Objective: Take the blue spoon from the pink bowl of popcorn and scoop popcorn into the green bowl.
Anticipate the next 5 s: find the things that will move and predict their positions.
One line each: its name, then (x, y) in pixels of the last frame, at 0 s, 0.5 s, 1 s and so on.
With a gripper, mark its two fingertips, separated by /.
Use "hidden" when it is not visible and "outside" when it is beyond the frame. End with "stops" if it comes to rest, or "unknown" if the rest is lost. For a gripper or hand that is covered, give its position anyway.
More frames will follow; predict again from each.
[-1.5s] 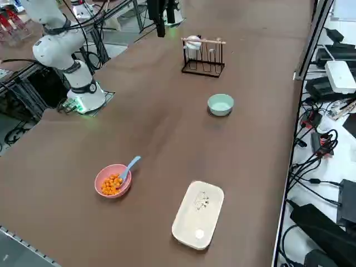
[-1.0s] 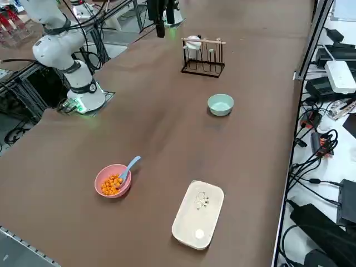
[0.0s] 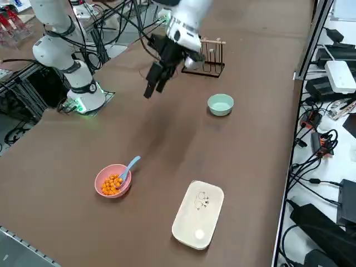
gripper: (147, 96)/(159, 91) (149, 119)/(162, 120) (147, 136)/(158, 141) (140, 147)/(151, 154) (136, 153)/(146, 160) (133, 156)/(143, 163) (132, 157)/(142, 164) (129, 160)/(138, 166) (129, 162)/(134, 166) stops

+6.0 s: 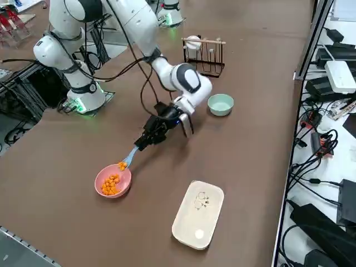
blue spoon: (131, 156) (159, 130) (188, 105) (205, 90) (210, 87) (215, 84) (219, 81) (222, 78) (210, 88) (182, 111) (154, 134)
small portion of orange popcorn: (122, 165) (153, 140) (183, 115) (201, 101) (208, 99) (214, 96) (215, 100) (215, 104) stops
gripper: (137, 147)/(138, 148) (166, 122)/(167, 124) (195, 89)/(196, 92) (213, 71)/(214, 73) (220, 64)/(221, 66) (218, 73)/(218, 74) (220, 77)/(221, 78) (223, 71)/(224, 71) (217, 71)/(219, 70) (186, 101)/(188, 102) (155, 128)/(157, 129)

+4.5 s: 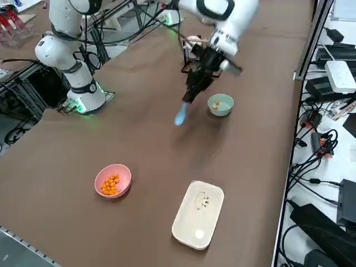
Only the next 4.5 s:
blue spoon: (182, 111) (154, 134) (132, 154) (128, 163) (123, 173) stops
gripper: (186, 101)/(188, 102) (155, 128)/(157, 129) (135, 145)/(136, 145) (125, 156)/(126, 157) (118, 160)/(128, 164) (131, 142)/(147, 145) (153, 110)/(170, 111) (172, 85)/(188, 77) (187, 57)/(201, 44) (188, 35)/(200, 21)

